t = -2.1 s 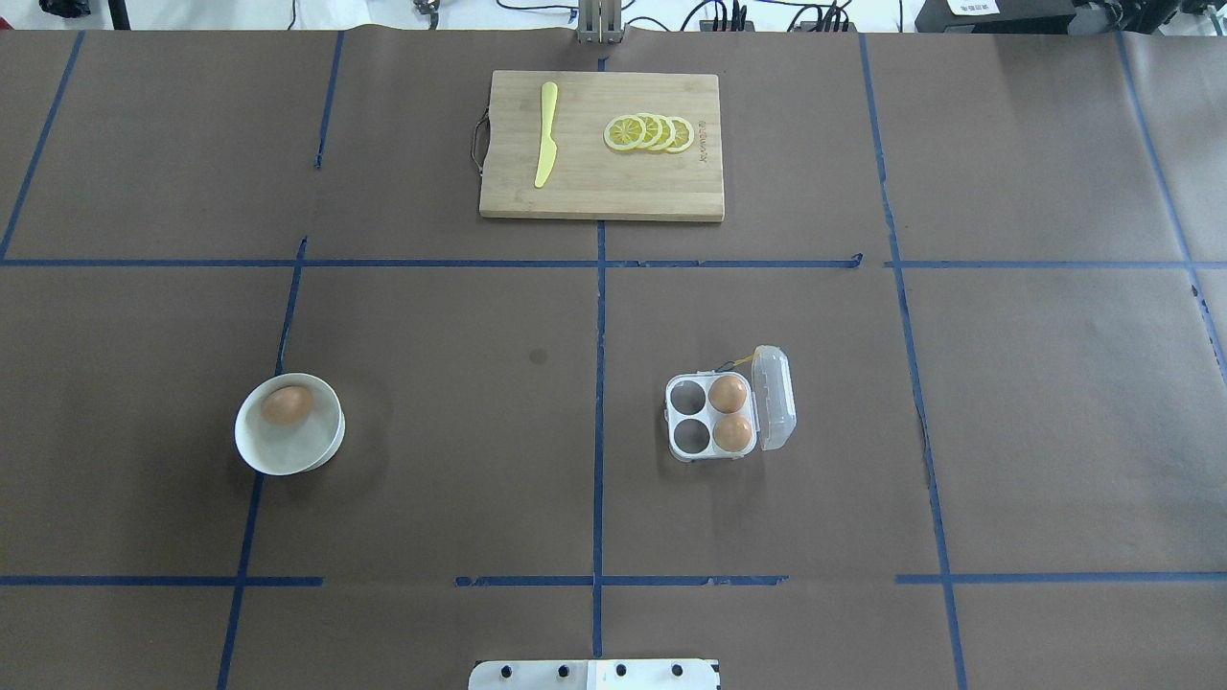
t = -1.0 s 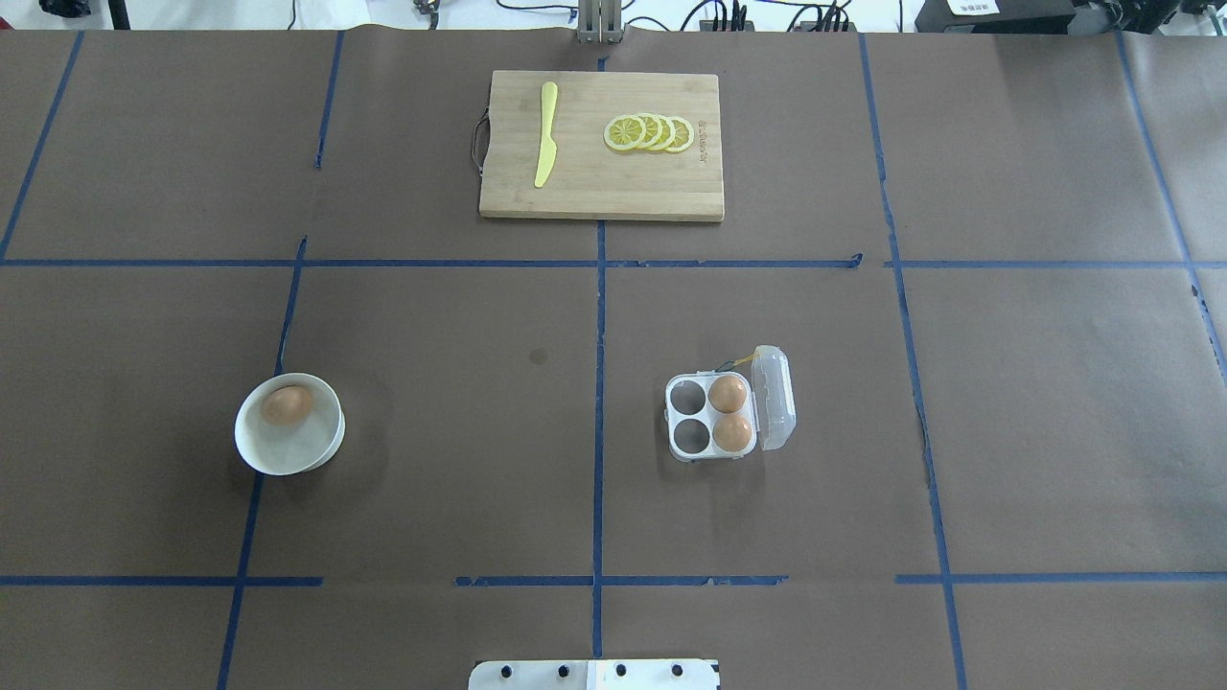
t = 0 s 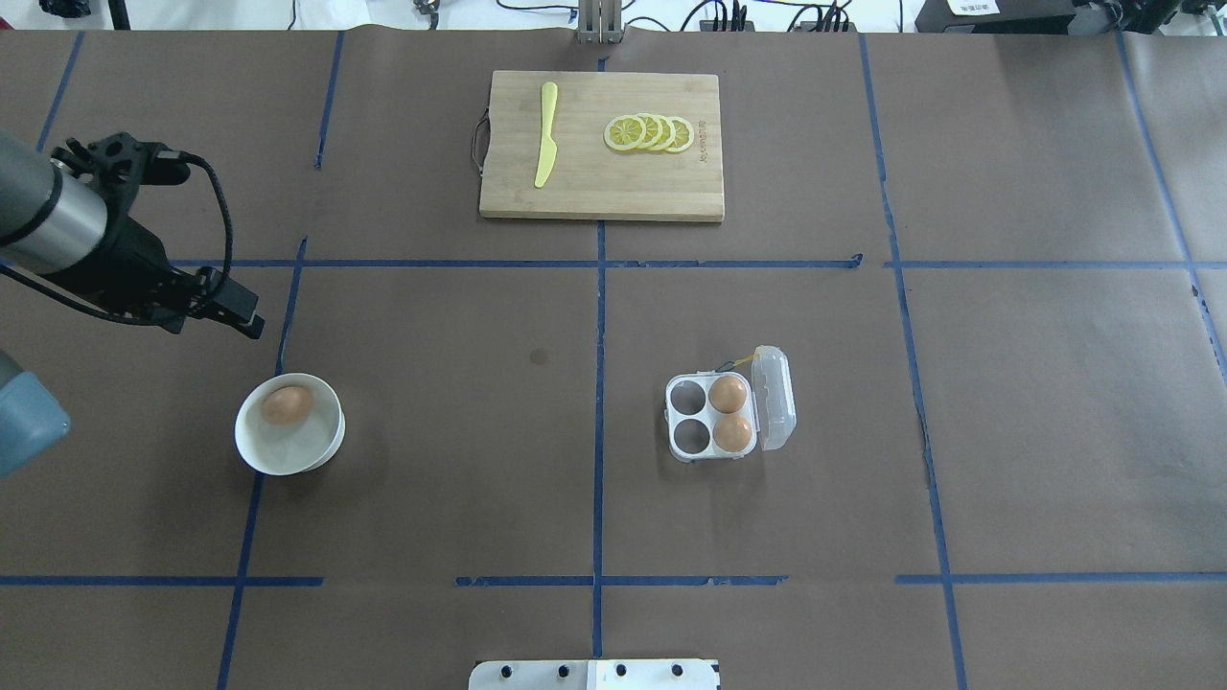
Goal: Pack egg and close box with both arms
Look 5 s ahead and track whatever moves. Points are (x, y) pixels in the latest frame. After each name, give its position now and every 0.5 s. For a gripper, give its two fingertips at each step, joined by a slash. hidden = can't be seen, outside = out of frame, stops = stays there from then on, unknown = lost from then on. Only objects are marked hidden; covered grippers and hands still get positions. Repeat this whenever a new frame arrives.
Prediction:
robot's left gripper: (177, 322)/(249, 328) (245, 406)/(316, 396) (259, 423)/(322, 413) (259, 424)/(319, 415) (259, 424)/(318, 415) (256, 426)/(315, 417) (257, 426)/(314, 417) (260, 424)/(315, 415) (259, 417)/(312, 408) (257, 408)/(306, 400) (259, 401)/(308, 393)

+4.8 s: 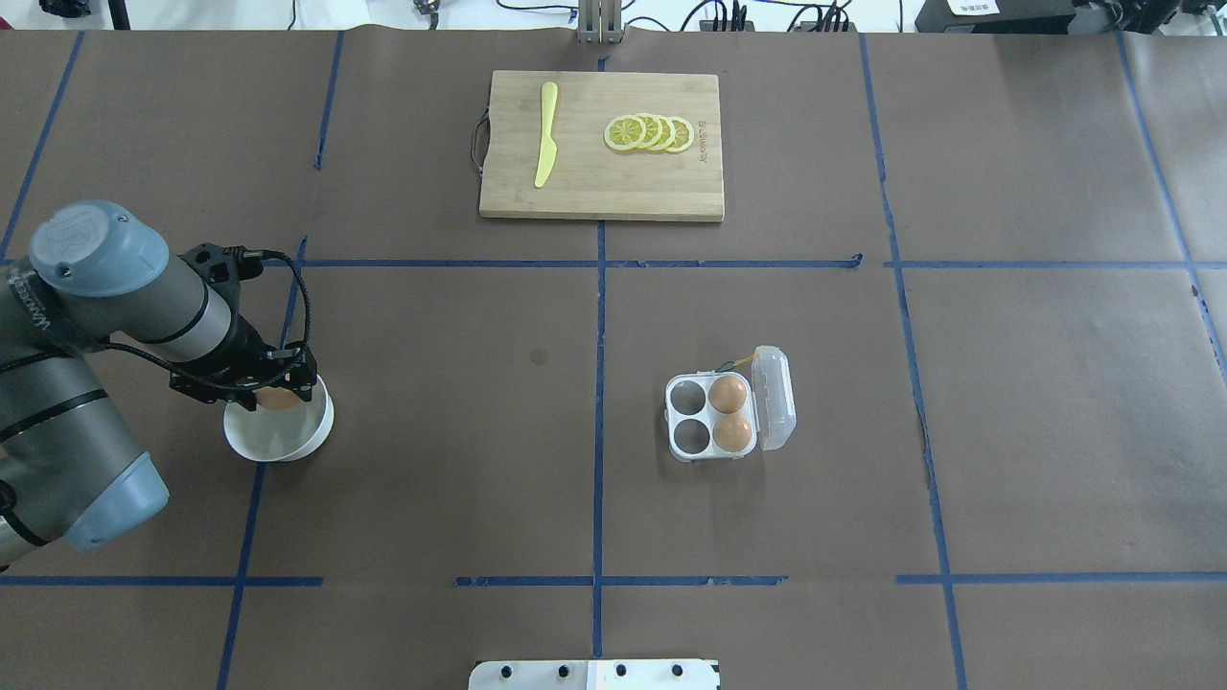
brown egg: (278, 395) (277, 379) (273, 352) (339, 334) (496, 372) (645, 424) (685, 434) stops
robot's left gripper: (258, 405)/(307, 397) (259, 389)/(309, 381) (244, 346)/(295, 336) (319, 340)/(368, 332) (469, 372)/(517, 370) (613, 421)/(663, 425) (669, 432)/(719, 438) (675, 437)/(725, 443) (668, 427)/(723, 434) (654, 415)/(728, 424) (583, 354)/(655, 363)
robot's right gripper: outside outside outside outside outside outside outside outside outside outside (1134, 259)/(1198, 257)

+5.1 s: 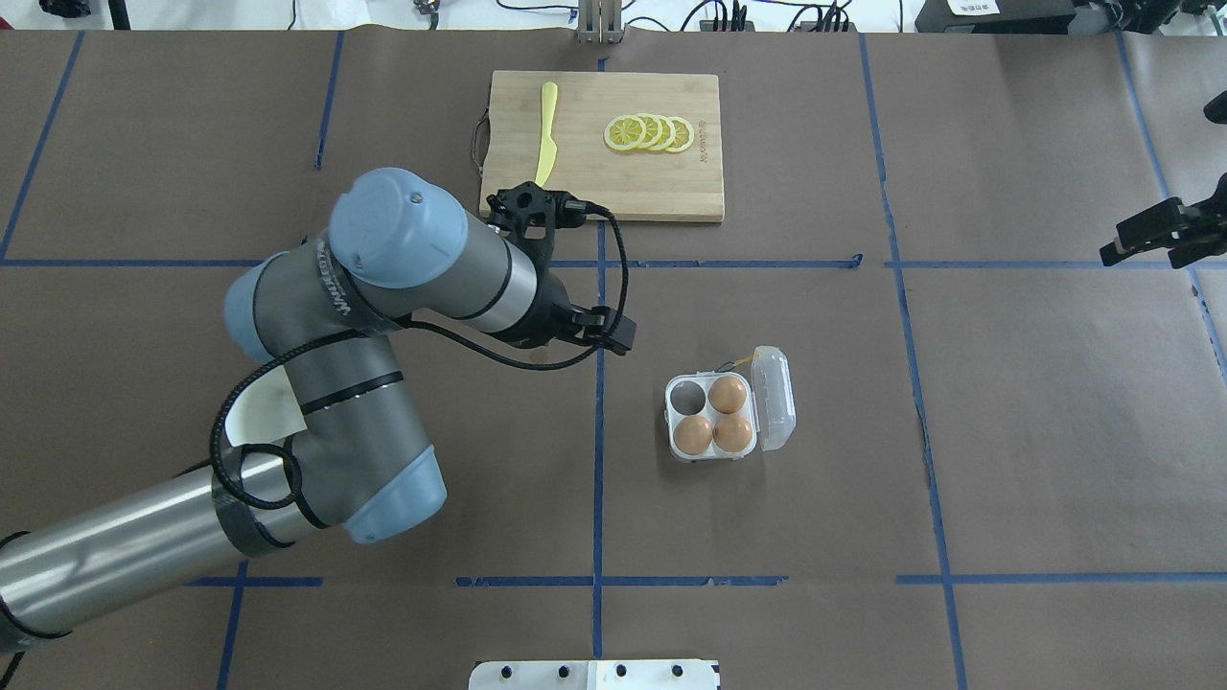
robot's left gripper: (553, 337)/(624, 346) (413, 235)/(480, 250) (297, 192)/(359, 217) (281, 185)/(342, 213) (189, 180)/(253, 208) outside/(32, 196) outside outside outside outside outside
robot's right gripper: (1102, 261)/(1165, 262) (947, 318)/(1012, 332) (820, 391)/(887, 407) (701, 398)/(775, 416) (788, 328)/(862, 350) (1023, 256)/(1099, 262) (1218, 220)/outside (1225, 217)/outside (1224, 212)/outside (1215, 192)/outside (1209, 202)/outside

